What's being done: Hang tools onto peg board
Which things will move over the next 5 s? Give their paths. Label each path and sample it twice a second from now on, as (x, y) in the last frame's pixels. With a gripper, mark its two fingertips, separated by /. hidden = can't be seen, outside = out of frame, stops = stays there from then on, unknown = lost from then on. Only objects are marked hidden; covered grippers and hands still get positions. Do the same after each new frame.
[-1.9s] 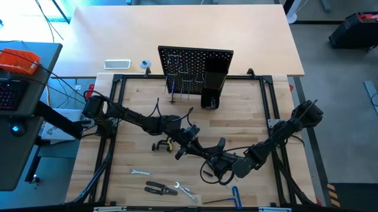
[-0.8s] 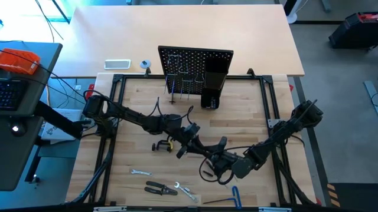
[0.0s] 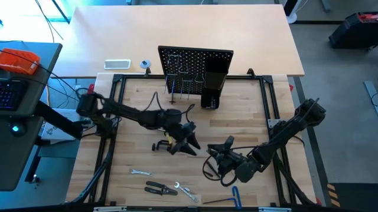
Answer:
large silver wrench: (186, 192) (186, 192) (186, 192) (186, 192) (186, 192) (186, 192) (186, 192) (186, 192) (186, 192) (187, 187) (189, 181)
thin metal bit: (209, 148) (209, 140) hidden hidden hidden hidden (211, 97) stops
robot's left gripper: (200, 150)/(196, 156) (175, 137)/(174, 145) (170, 140)/(169, 148) (169, 146)/(169, 153) (169, 147)/(168, 155) (171, 153)/(170, 161) (180, 171)/(177, 179) (188, 182)/(184, 190) (191, 187)/(187, 194) (191, 184)/(190, 187) (194, 175)/(192, 179)
robot's right gripper: (207, 149)/(208, 145) (207, 139)/(208, 135) (210, 120)/(211, 116) (209, 104)/(211, 101) (208, 99)/(211, 94) (205, 104)/(209, 98) (201, 127)/(203, 119) (204, 140)/(205, 132) (205, 143)/(206, 134) (205, 144)/(206, 135) (207, 147)/(208, 139)

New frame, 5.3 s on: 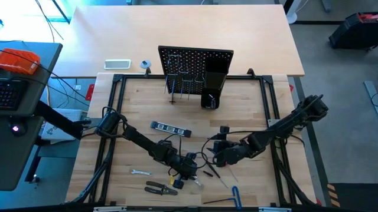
small silver socket: hidden hidden (197, 170) (205, 153) (200, 137) (202, 134) (204, 134) stops
robot's left gripper: (193, 175)/(192, 177) (194, 177)/(193, 178) (197, 169)/(196, 171) (205, 152)/(204, 155) (199, 134)/(198, 136) (202, 134)/(201, 136) (205, 133)/(204, 135) stops
robot's right gripper: (207, 148)/(208, 139) (207, 149)/(208, 140) (209, 151)/(210, 143) (214, 149)/(217, 141) (216, 144)/(219, 138) (207, 144)/(210, 136) (205, 143)/(207, 135) (203, 139)/(206, 132) (202, 137)/(205, 130) (202, 134)/(204, 130) (203, 134)/(204, 131)

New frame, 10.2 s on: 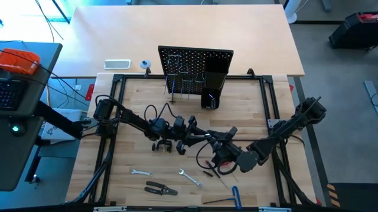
small silver socket: (207, 135) (208, 135) (208, 134) (209, 135) (208, 134) (205, 126) (201, 112) hidden hidden hidden hidden
robot's left gripper: (207, 134)/(205, 139) (207, 131)/(206, 136) (208, 128)/(206, 133) (208, 126)/(206, 130) (204, 127)/(202, 132) (185, 127)/(185, 133) (179, 137)/(178, 142) (178, 138)/(177, 144) (177, 140)/(176, 146) (176, 144)/(175, 150) (168, 153)/(167, 158)
robot's right gripper: (206, 134)/(208, 131) (206, 135)/(208, 131) (207, 134)/(209, 130) (208, 135)/(210, 132) (208, 135)/(210, 132) (203, 127)/(205, 123) (201, 108)/(203, 104) (206, 102)/(208, 98) (207, 102)/(209, 97) (206, 104)/(209, 97) (202, 117)/(204, 110)

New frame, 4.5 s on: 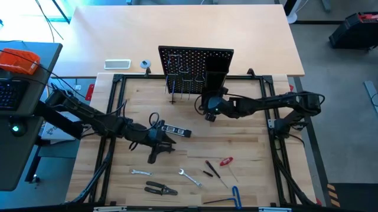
black clamp: (162, 146) (162, 146) (162, 146) (162, 146) (162, 146) (162, 146) (162, 146) (165, 147) (168, 147) (175, 140) (172, 110)
robot's left gripper: (176, 144)/(175, 150) (168, 153)/(167, 158) (157, 151)/(157, 156) (157, 150)/(157, 155) (153, 148)/(153, 153) (156, 145)/(156, 151) (158, 141)/(157, 150) (159, 142)/(157, 151) (162, 144)/(161, 150) (169, 137)/(169, 143) (165, 109)/(168, 115)
robot's right gripper: (206, 104)/(209, 97) (202, 117)/(204, 110) (203, 133)/(204, 125) (209, 139)/(210, 131) (209, 141)/(210, 133) (209, 142)/(210, 134) (208, 142)/(210, 134) (209, 142)/(210, 134) (209, 142)/(210, 134) (209, 140)/(211, 132) (211, 139)/(212, 131)

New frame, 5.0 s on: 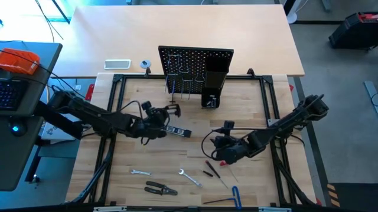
black clamp: (172, 110) (180, 107) (189, 104) (191, 100) (193, 98) (196, 96) (196, 95) (196, 96) (196, 98) stops
robot's left gripper: (165, 109)/(168, 115) (172, 105)/(176, 111) (185, 106)/(189, 111) (185, 101)/(189, 105) (186, 98)/(191, 103) (189, 98)/(193, 103) (188, 96)/(193, 100) (189, 95)/(194, 101) (187, 97)/(194, 105) (186, 100)/(193, 108) (185, 104)/(191, 112)

